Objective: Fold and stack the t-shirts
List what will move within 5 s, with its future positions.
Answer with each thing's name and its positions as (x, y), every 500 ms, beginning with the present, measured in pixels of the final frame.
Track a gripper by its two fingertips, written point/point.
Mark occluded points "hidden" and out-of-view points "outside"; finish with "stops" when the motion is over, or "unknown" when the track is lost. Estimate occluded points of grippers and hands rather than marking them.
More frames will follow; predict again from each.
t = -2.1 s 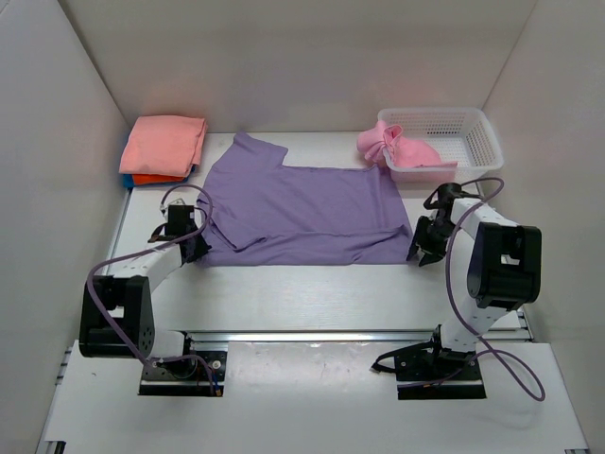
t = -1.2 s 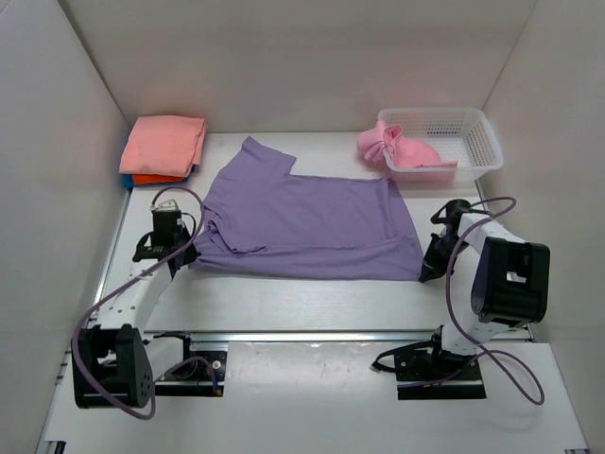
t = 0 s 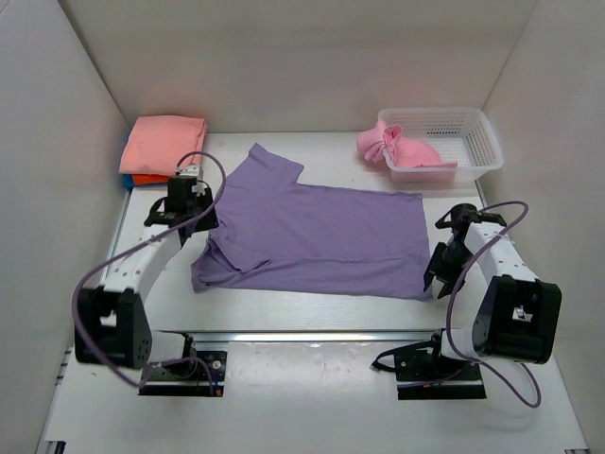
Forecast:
robot's left gripper: (203, 221)/(216, 219) (223, 229)/(233, 228) (209, 239)/(220, 237) (212, 231)/(227, 229) (226, 161)/(242, 159) (220, 180)/(239, 178) (234, 182)/(234, 182) (222, 183)/(239, 182) (219, 186)/(236, 184) (232, 186)/(232, 186) (233, 188)/(233, 188)
robot's right gripper: (426, 289)/(439, 296) (384, 272)/(386, 273) (382, 279)/(384, 280) (380, 277)/(383, 278) (388, 206)/(401, 209) (394, 212)/(409, 217) (395, 208)/(413, 216) (395, 196)/(414, 205) (398, 196)/(416, 205) (399, 193)/(413, 200) (400, 195)/(402, 196)

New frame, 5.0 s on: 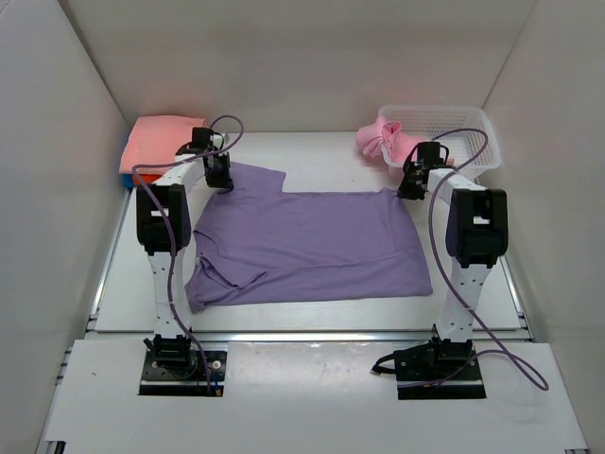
purple t-shirt: (302, 242) (304, 244) (308, 253) (308, 264) (308, 266) (308, 266) (313, 258) (311, 238) (297, 241) stops
robot's left gripper: (233, 188)/(233, 188) (227, 182)/(227, 182) (217, 219)/(217, 219) (208, 238)/(208, 238) (199, 250)/(207, 248) (213, 257)/(219, 255) (237, 244)/(241, 243) (268, 180)/(269, 180) (296, 179)/(298, 179) (296, 161)/(298, 160) (301, 146)/(303, 145)
robot's right gripper: (400, 195)/(402, 196) (404, 190)/(407, 191) (417, 218)/(420, 219) (421, 232)/(424, 233) (418, 245)/(426, 249) (413, 233)/(415, 234) (400, 239)/(402, 240) (365, 270)/(368, 271) (319, 291)/(321, 293) (327, 292)/(329, 293) (317, 290)/(320, 291)

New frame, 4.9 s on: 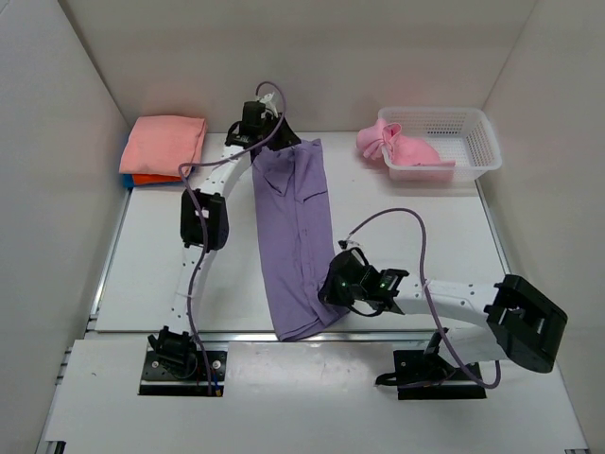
purple t-shirt: (296, 240) (296, 238) (296, 238) (296, 238) (296, 238) (294, 241) (293, 228) (290, 213) stops
robot's left gripper: (298, 143)/(300, 142) (286, 237)/(292, 237) (274, 300)/(286, 302) (275, 320)/(289, 322) (283, 324)/(283, 324) (271, 329)/(271, 329) (271, 296)/(271, 296) (261, 235)/(263, 234) (248, 223)/(258, 216) (254, 272)/(269, 265) (266, 264)/(266, 264)
robot's right gripper: (318, 295)/(320, 296) (337, 278)/(341, 278) (340, 298)/(349, 299) (335, 304)/(346, 305) (335, 309)/(338, 309) (336, 317)/(338, 317) (334, 296)/(336, 296) (321, 231)/(325, 232) (340, 210)/(351, 213) (332, 268)/(343, 273) (324, 263)/(326, 264)

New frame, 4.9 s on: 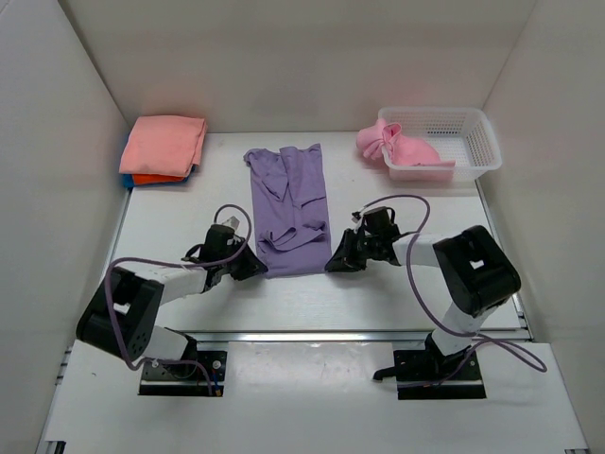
purple t-shirt: (290, 210) (292, 217) (297, 246) (296, 223) (296, 201) (296, 201) (296, 203) (300, 217) (302, 224) stops
robot's left gripper: (264, 269)/(266, 268) (266, 228)/(266, 228) (259, 304)/(259, 304) (261, 230)/(261, 230) (262, 182)/(271, 174) (250, 198)/(261, 191) (263, 224)/(272, 217) (266, 244)/(271, 241) (246, 232)/(267, 226) (265, 220)/(289, 220) (273, 225)/(273, 225)
robot's right gripper: (325, 266)/(329, 269) (330, 224)/(332, 225) (334, 313)/(336, 314) (328, 235)/(330, 236) (339, 160)/(349, 165) (336, 194)/(338, 194) (315, 220)/(317, 221) (330, 237)/(332, 238) (332, 237)/(334, 238) (340, 232)/(342, 233) (347, 226)/(349, 227)

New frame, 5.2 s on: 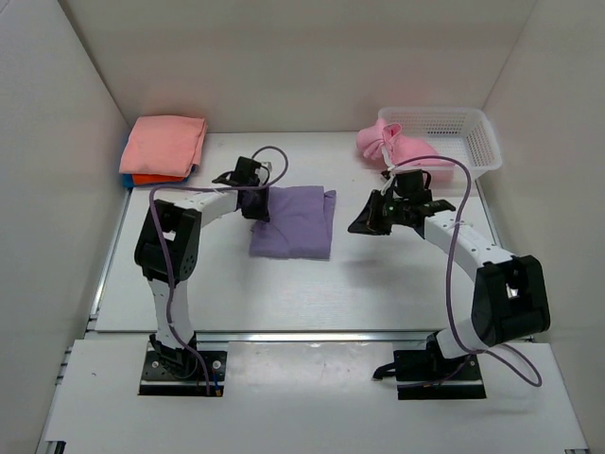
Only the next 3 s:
purple t-shirt: (293, 222) (238, 171) (188, 131) (171, 122) (169, 136) stops
robot's left gripper: (266, 218)/(266, 218) (224, 151)/(224, 151) (166, 116)/(167, 116) (139, 105)/(140, 104) (110, 123)/(135, 111) (192, 150)/(217, 142) (214, 230)/(241, 227)
robot's right gripper: (349, 228)/(350, 229) (359, 209)/(361, 210) (358, 209)/(360, 210) (344, 210)/(346, 211) (343, 213)/(345, 214) (373, 214)/(377, 215) (382, 219)/(386, 220)

